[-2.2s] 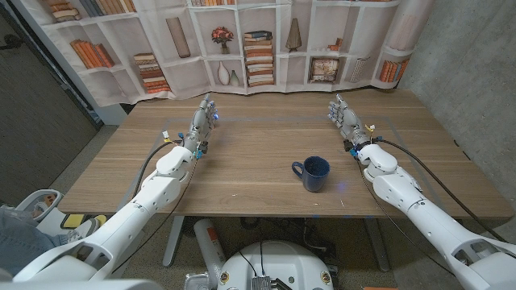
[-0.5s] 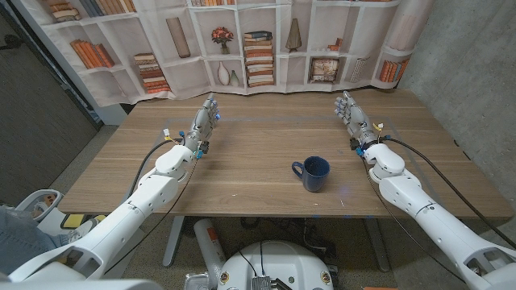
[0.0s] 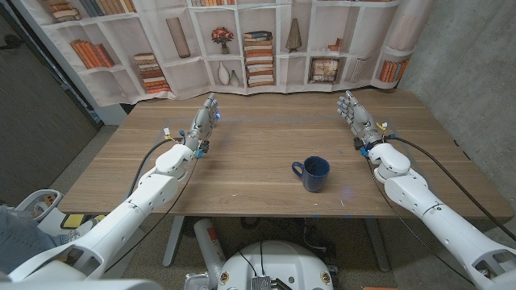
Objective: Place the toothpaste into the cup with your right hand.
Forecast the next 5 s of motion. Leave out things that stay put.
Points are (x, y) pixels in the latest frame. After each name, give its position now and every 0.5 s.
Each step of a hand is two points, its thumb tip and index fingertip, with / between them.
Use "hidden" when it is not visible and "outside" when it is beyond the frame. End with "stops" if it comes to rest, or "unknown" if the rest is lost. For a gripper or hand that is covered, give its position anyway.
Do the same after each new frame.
left robot hand: (209, 101)/(213, 93) (211, 101)/(215, 93) (214, 100)/(218, 92) (216, 98)/(220, 91) (218, 97)/(222, 90) (221, 96)/(225, 89) (225, 95)/(229, 89) (228, 95)/(233, 89) (230, 95)/(235, 88) stops
right robot hand: (351, 100)/(347, 91) (353, 101)/(349, 93) (355, 103)/(353, 96) (358, 105)/(358, 99) (363, 108)/(364, 101) (368, 110)/(370, 104) (375, 115)/(377, 109) (382, 119)/(384, 113) (386, 122)/(390, 117) (391, 124)/(395, 121) (395, 127)/(401, 125)

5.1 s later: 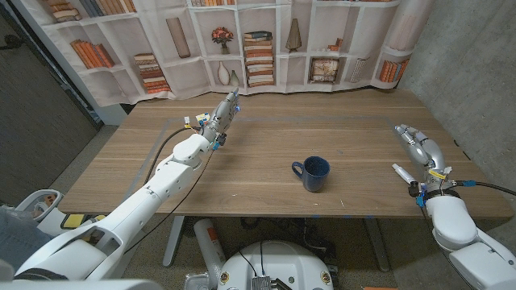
right robot hand: (396, 127)/(402, 126) (400, 131)/(407, 129) (399, 134)/(409, 132) (400, 138)/(412, 136) (403, 143)/(415, 139) (402, 147)/(415, 143) (398, 150)/(413, 144) (396, 152)/(413, 145) (396, 155)/(412, 147) (395, 157)/(410, 148) (392, 159)/(408, 151)

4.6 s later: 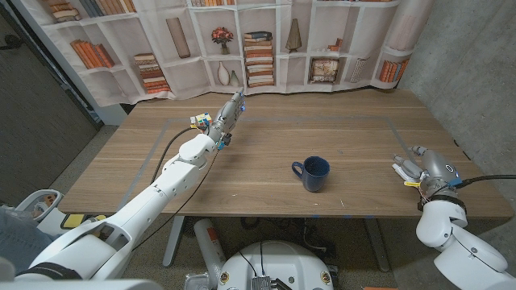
right robot hand: (394, 157)/(410, 148) (392, 160)/(408, 151) (391, 161)/(408, 155) (393, 165)/(409, 158) (395, 167)/(409, 161) (396, 169)/(409, 163) (396, 171)/(409, 166) stops

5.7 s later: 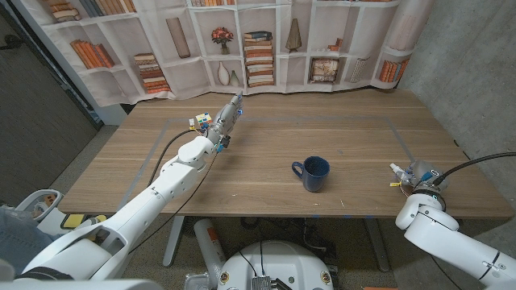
white toothpaste tube: (403, 176) (400, 171) (397, 166) (394, 161) (390, 157) (385, 154) (381, 150) (377, 148) (374, 146) (371, 143) (368, 141)
right robot hand: (397, 173)/(406, 168) (395, 168)/(403, 164) (393, 164)/(401, 159) (390, 159)/(398, 155) (386, 155)/(394, 151) (382, 151)/(389, 148) (378, 147)/(385, 145) (375, 146)/(382, 144) (373, 144)/(379, 142) (371, 140)/(377, 139) (368, 138)/(374, 136)

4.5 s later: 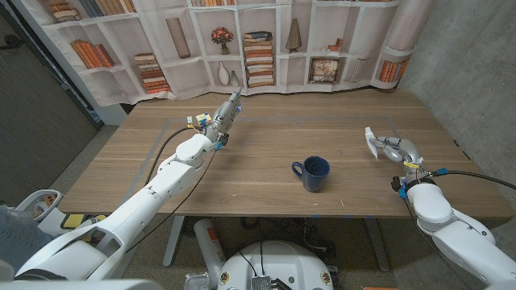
white toothpaste tube: (371, 143) (368, 141) (364, 139) (359, 138) (353, 137) (350, 135) (348, 133) (344, 132) (340, 132) (337, 133) (333, 134)
right robot hand: (371, 140)/(377, 139) (368, 138)/(374, 136) (364, 137)/(370, 135) (359, 135)/(365, 134) (352, 135)/(359, 133) (350, 133)/(356, 130) (348, 131)/(355, 129) (344, 130)/(350, 128) (341, 130)/(346, 127) (338, 131)/(344, 127) (333, 132)/(339, 128)

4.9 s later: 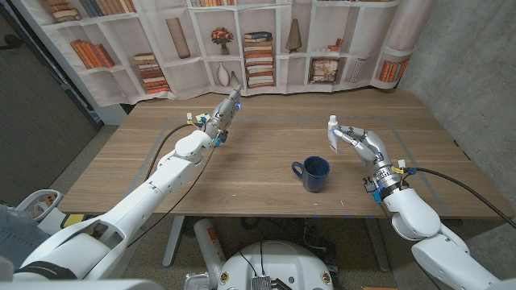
white toothpaste tube: (334, 134) (327, 135) (323, 137) (320, 140) (320, 143) (318, 146) (318, 147) (318, 150) (318, 153) stops
right robot hand: (335, 131)/(340, 128) (329, 132)/(335, 129) (324, 135)/(330, 132) (322, 138)/(327, 135) (322, 142)/(327, 138) (320, 145)/(326, 141) (319, 147)/(325, 143) (318, 148)/(325, 145) (319, 153)/(325, 149) stops

